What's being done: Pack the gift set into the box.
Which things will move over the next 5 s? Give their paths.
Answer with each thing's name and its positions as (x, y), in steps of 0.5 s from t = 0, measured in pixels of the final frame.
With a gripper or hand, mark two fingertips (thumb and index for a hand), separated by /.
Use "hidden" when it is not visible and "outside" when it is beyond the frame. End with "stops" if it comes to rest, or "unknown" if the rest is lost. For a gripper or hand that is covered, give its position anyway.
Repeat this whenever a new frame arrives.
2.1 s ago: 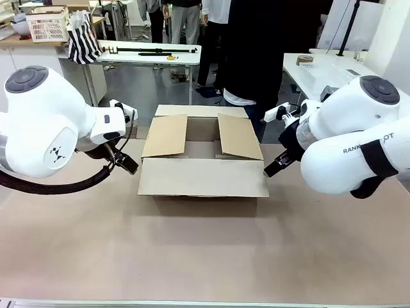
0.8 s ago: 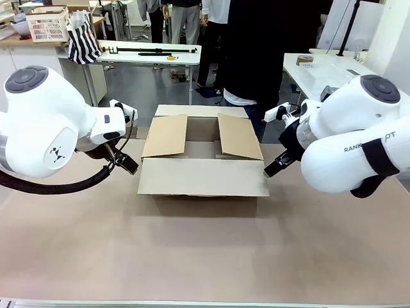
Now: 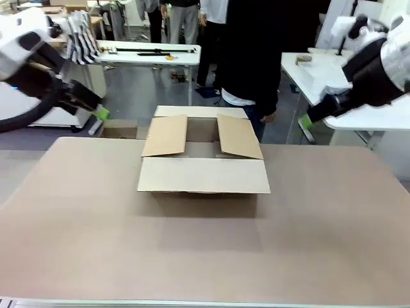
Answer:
grey CAMPUS visor: (343, 96) (343, 96) (343, 96) (343, 96) (343, 96) (353, 94) hidden hidden (318, 78) (317, 76) (315, 73)
hand on the left: (274, 118)/(265, 123) (275, 118)/(265, 122) (273, 117)/(263, 122) (285, 119)/(275, 124) (354, 92)/(363, 89) (354, 96)/(359, 92) outside outside (329, 76)/(334, 78) (341, 71)/(347, 67) (359, 73)/(365, 70)
robot's left gripper: (105, 119)/(79, 113) (93, 109)/(77, 113) (25, 92)/(27, 118) (23, 93)/(25, 119) (53, 89)/(44, 110) (174, 112)/(145, 114) (192, 127)/(162, 123) (201, 129)/(169, 124) (203, 147)/(176, 137) (199, 147)/(173, 137) (187, 142)/(163, 130)
robot's right gripper: (333, 116)/(303, 124) (351, 99)/(333, 84) (406, 75)/outside (406, 79)/outside stops

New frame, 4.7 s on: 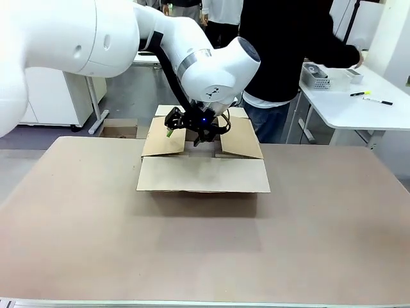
small white box: (353, 76) (353, 76) (336, 41) (338, 45) (329, 66) (323, 80) (323, 81) (323, 81) hidden hidden hidden
hand on the left: (356, 67)/(362, 63) (361, 77)/(366, 74) (335, 46)/(341, 40) (339, 50)/(346, 44) (331, 66)/(342, 64) (328, 76)/(338, 77) (346, 84)/(354, 85) (359, 89)/(365, 89) outside outside outside
robot's left gripper: (194, 146)/(170, 136) (182, 136)/(158, 122) (167, 124)/(141, 110) (150, 117)/(121, 106) (141, 120)/(109, 116) (134, 128)/(103, 133) stops
robot's right gripper: (408, 80)/outside (408, 80)/outside (408, 80)/outside (408, 80)/outside (408, 80)/outside (408, 80)/outside (409, 80)/outside (344, 85)/(344, 45) (255, 114)/(232, 101) (251, 123)/(227, 122) (244, 141)/(215, 145)

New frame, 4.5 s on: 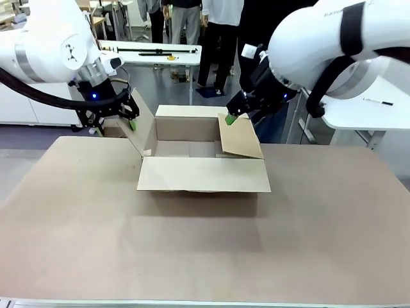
robot's right gripper: (251, 123)/(227, 122) (244, 141)/(215, 145) (241, 132)/(213, 137) (246, 136)/(220, 142) (259, 120)/(231, 124) (278, 129)/(249, 128) (300, 141)/(271, 132) (305, 149)/(277, 136) stops

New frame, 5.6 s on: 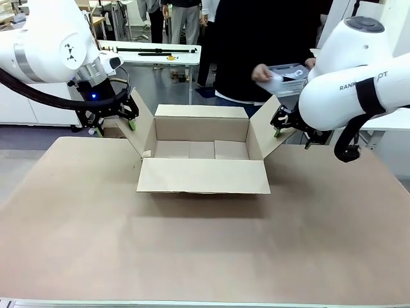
grey CAMPUS visor: (290, 73) (246, 72) (221, 83) (211, 127) (210, 141) (210, 145) stops
small white box: (272, 81) (218, 76) (183, 84) (170, 128) (169, 141) (169, 145) stops
white plastic basket: (286, 80) (243, 79) (214, 91) (204, 131) (203, 143) (203, 146) stops
yellow and black highlighter: hidden (246, 91) (230, 105) hidden hidden hidden hidden hidden hidden hidden hidden
white pen with black cap: hidden (219, 91) (196, 104) hidden hidden hidden hidden hidden hidden hidden hidden
hand on the left: (271, 74)/(267, 80) (212, 69)/(209, 75) (174, 79)/(169, 83) (162, 121)/(155, 130) (174, 119)/(168, 126) (192, 103)/(186, 108) outside outside outside outside outside
hand on the right: (307, 64)/(311, 69) (271, 71)/(277, 75) (252, 82)/(260, 86) (244, 120)/(253, 128) (245, 121)/(252, 129) (247, 112)/(252, 117) outside outside outside (258, 135)/(259, 140) (258, 135)/(259, 140)
robot's left gripper: (134, 130)/(104, 135) (134, 130)/(104, 135) (134, 130)/(104, 135) (134, 130)/(104, 135) (134, 130)/(104, 135) (134, 130)/(104, 135) (134, 130)/(104, 135) (134, 130)/(104, 135) (134, 130)/(104, 135) (138, 117)/(110, 126) (138, 117)/(110, 126)
robot's right gripper: (305, 148)/(277, 136) (305, 148)/(277, 136) (305, 148)/(277, 136) (305, 148)/(277, 136) (305, 148)/(277, 136) (305, 148)/(277, 136) (305, 148)/(277, 136) (305, 148)/(277, 136) (305, 148)/(277, 136) (297, 113)/(276, 88) (337, 104)/(343, 61)

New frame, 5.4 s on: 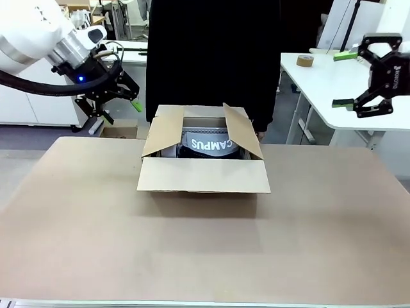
hand on the left: outside outside outside outside (147, 126)/(135, 125) (157, 118)/(157, 125) (158, 116)/(161, 127) (158, 119)/(150, 132) (157, 123)/(140, 137) (141, 135)/(155, 138) (173, 136)/(175, 151)
hand on the right: (258, 135)/(259, 141) (258, 135)/(259, 141) (258, 135)/(259, 141) (258, 135)/(259, 141) (254, 127)/(263, 126) (249, 117)/(249, 125) (244, 116)/(241, 129) (228, 117)/(232, 130) (212, 119)/(222, 131) (216, 116)/(223, 130) (211, 118)/(220, 130)
robot's left gripper: (139, 114)/(112, 125) (144, 98)/(124, 116) (64, 36)/(78, 80) (72, 35)/(84, 79) stops

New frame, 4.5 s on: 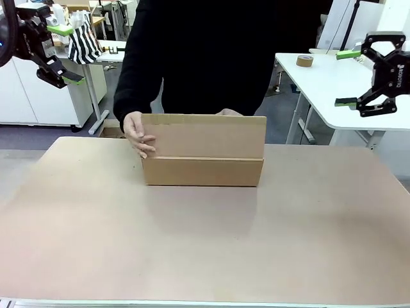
brown cardboard box: (202, 152) (202, 152) (208, 162) (206, 161) (205, 176) (206, 184) stops
hand on the left: (141, 135)/(155, 138) (173, 136)/(175, 151) (182, 136)/(171, 151) (192, 117)/(185, 127) (190, 132)/(178, 138) (187, 141)/(172, 146) stops
hand on the right: (216, 116)/(223, 130) (211, 118)/(220, 130) (235, 137)/(247, 142) (225, 120)/(239, 129) (221, 132)/(235, 139) (222, 141)/(235, 147) stops
robot's left gripper: (70, 36)/(82, 80) (70, 36)/(82, 80) (70, 36)/(82, 80) (70, 36)/(82, 80) (70, 36)/(82, 80) (70, 36)/(82, 80) (70, 36)/(82, 80) (70, 36)/(82, 80) (79, 38)/(89, 76) (118, 59)/(118, 65) (127, 62)/(124, 53)
robot's right gripper: (334, 102)/(335, 59) (334, 102)/(335, 59) (334, 102)/(335, 59) (334, 102)/(335, 59) (334, 102)/(335, 59) (334, 102)/(335, 59) (334, 102)/(335, 59) (334, 102)/(335, 59) (333, 98)/(333, 58) (295, 87)/(296, 66) (281, 110)/(288, 109)

